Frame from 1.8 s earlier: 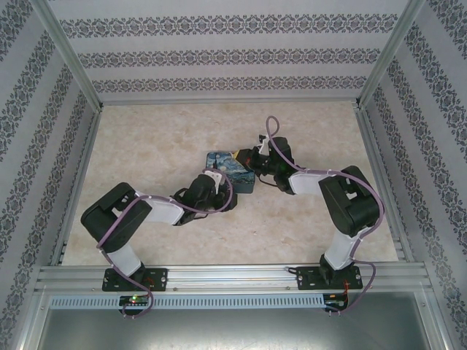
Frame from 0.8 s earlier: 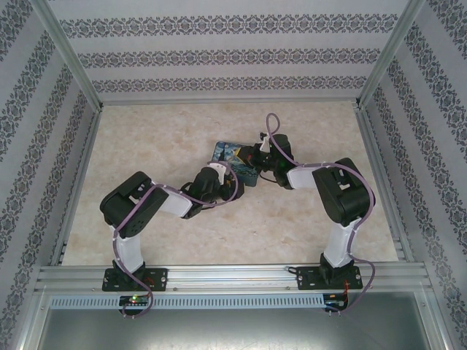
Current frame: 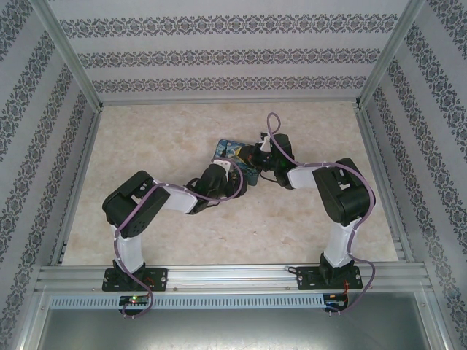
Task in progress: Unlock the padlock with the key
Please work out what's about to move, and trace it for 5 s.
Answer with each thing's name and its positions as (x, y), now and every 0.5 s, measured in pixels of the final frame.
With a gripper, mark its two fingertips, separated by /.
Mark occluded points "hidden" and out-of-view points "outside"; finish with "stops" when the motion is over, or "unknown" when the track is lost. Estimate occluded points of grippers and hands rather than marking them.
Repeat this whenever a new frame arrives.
robot's left gripper: (232, 182)/(245, 183) (236, 185)/(247, 185) (237, 184)/(246, 182) (238, 181)/(246, 177) (237, 181)/(246, 177) (236, 182)/(245, 178) (231, 171)/(241, 168) (224, 185)/(237, 185) (228, 179)/(240, 181) (231, 177)/(243, 179) (235, 179)/(245, 180)

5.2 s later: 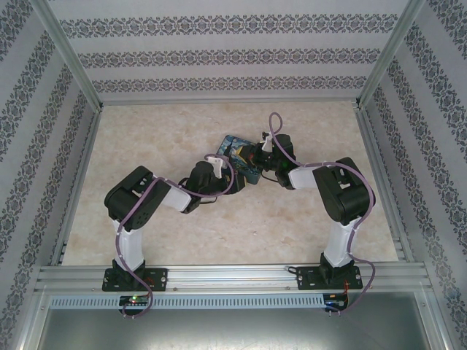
robot's left gripper: (235, 180)/(245, 180) (237, 177)/(246, 175) (238, 177)/(245, 175) (237, 180)/(244, 178) (237, 179)/(243, 175) (236, 178)/(241, 176) (237, 178)/(241, 176) (238, 178)/(239, 178) (233, 182)/(234, 181) stops
robot's right gripper: (238, 152)/(238, 153) (237, 152)/(238, 152) (237, 152)/(238, 152) (237, 151)/(237, 152) (237, 151)/(237, 151) (237, 151)/(237, 151) (237, 151)/(237, 151) (241, 149)/(241, 150) (255, 183)/(256, 184) (253, 201)/(253, 202) (249, 198)/(249, 199)

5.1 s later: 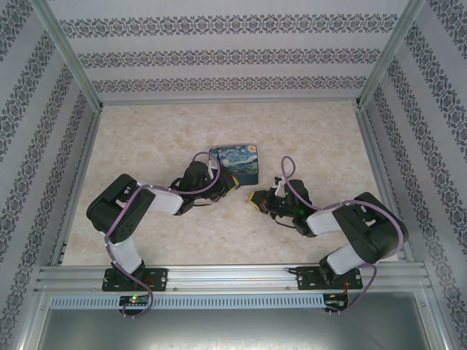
robot's right gripper: (249, 198)/(249, 198) (246, 194)/(246, 194) (243, 191)/(243, 192) (242, 191)/(243, 191) (243, 191)/(243, 191) (243, 191)/(243, 191) (243, 190)/(243, 190) (245, 185)/(245, 185) (246, 183)/(246, 183) (238, 187)/(238, 188) (242, 185)/(242, 186)

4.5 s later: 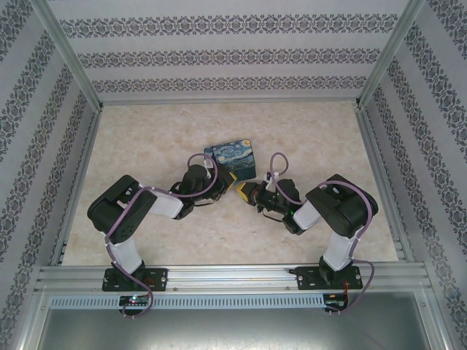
blue Starry Night tin box: (231, 161) (232, 162) (234, 163) (237, 165) (240, 167) (240, 167) (241, 168) (241, 167) (240, 166) (240, 165) (238, 162)
small metal padlock: (236, 183) (238, 184) (239, 185) (241, 187) (243, 189) (243, 189) (244, 189) (243, 189) (243, 188) (243, 186) (243, 183)
small silver keys: (238, 187) (240, 189) (242, 190) (243, 193) (244, 196) (245, 195) (246, 195) (246, 194) (247, 193) (247, 190) (246, 185)
robot's left gripper: (235, 180)/(235, 179) (236, 178)/(237, 177) (239, 181)/(239, 180) (239, 184)/(240, 183) (242, 183)/(242, 183) (242, 184)/(243, 184) (242, 185)/(243, 185) (243, 185)/(243, 185) (242, 184)/(242, 184) (242, 182)/(242, 181) (242, 179)/(242, 178)
robot's right gripper: (238, 188)/(238, 188) (242, 185)/(242, 186) (247, 183)/(247, 184) (246, 193)/(247, 193) (245, 197)/(245, 197) (248, 195)/(248, 195) (248, 194)/(248, 195) (248, 194)/(248, 194) (250, 191)/(250, 191) (249, 189)/(249, 190) (249, 183)/(249, 183)

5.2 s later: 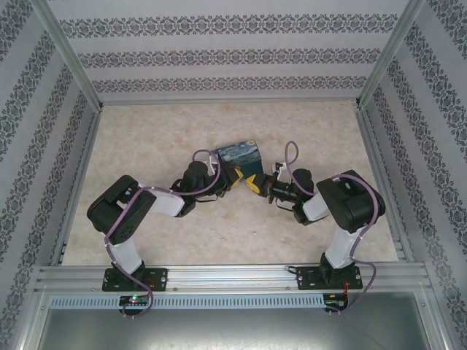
robot's left gripper: (242, 177)/(242, 176) (239, 176)/(239, 175) (240, 181)/(240, 180) (239, 183)/(239, 182) (240, 183)/(240, 183) (240, 184)/(241, 183) (240, 184)/(241, 183) (240, 183)/(241, 183) (240, 184)/(241, 184) (240, 185)/(241, 185) (230, 194)/(240, 187)
robot's right gripper: (247, 180)/(247, 180) (244, 178)/(244, 179) (247, 175)/(248, 182) (250, 184)/(258, 192) (244, 204)/(258, 199) (247, 199)/(259, 192) (245, 190)/(249, 188) (246, 190)/(247, 190) (247, 188)/(252, 187) (253, 187)/(263, 187) (241, 186)/(254, 187)

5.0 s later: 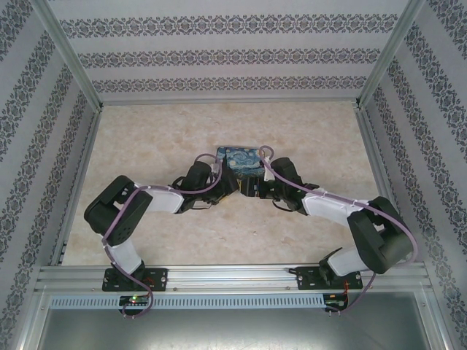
blue Starry Night tin box: (240, 166) (239, 165) (238, 164) (238, 162) (238, 162) (238, 162) (239, 162) (240, 161) (241, 161) (242, 159) (243, 157)
small metal padlock: hidden hidden hidden (242, 179) (242, 179) (242, 179) (243, 179) (243, 179) (244, 179) (248, 176) (252, 173)
small silver keys: hidden hidden hidden (242, 188) (244, 192) (244, 192) (243, 191) (242, 189) (240, 188) (245, 184) (249, 180)
robot's left gripper: (229, 194)/(240, 187) (219, 189)/(234, 180) (208, 168)/(226, 159) (207, 171)/(227, 163) (208, 172)/(227, 164) (207, 164)/(230, 162) (206, 167)/(230, 170) (208, 168)/(232, 170) (210, 168)/(233, 170) (215, 167)/(235, 169) (218, 166)/(238, 168)
robot's right gripper: (241, 186)/(254, 187) (241, 174)/(253, 176) (244, 185)/(255, 186) (242, 186)/(251, 187) (244, 186)/(245, 186) (244, 186)/(245, 186) (245, 185)/(246, 186) (242, 185)/(243, 185) (245, 183)/(245, 184) (251, 178)/(251, 179) (258, 172)/(258, 172)

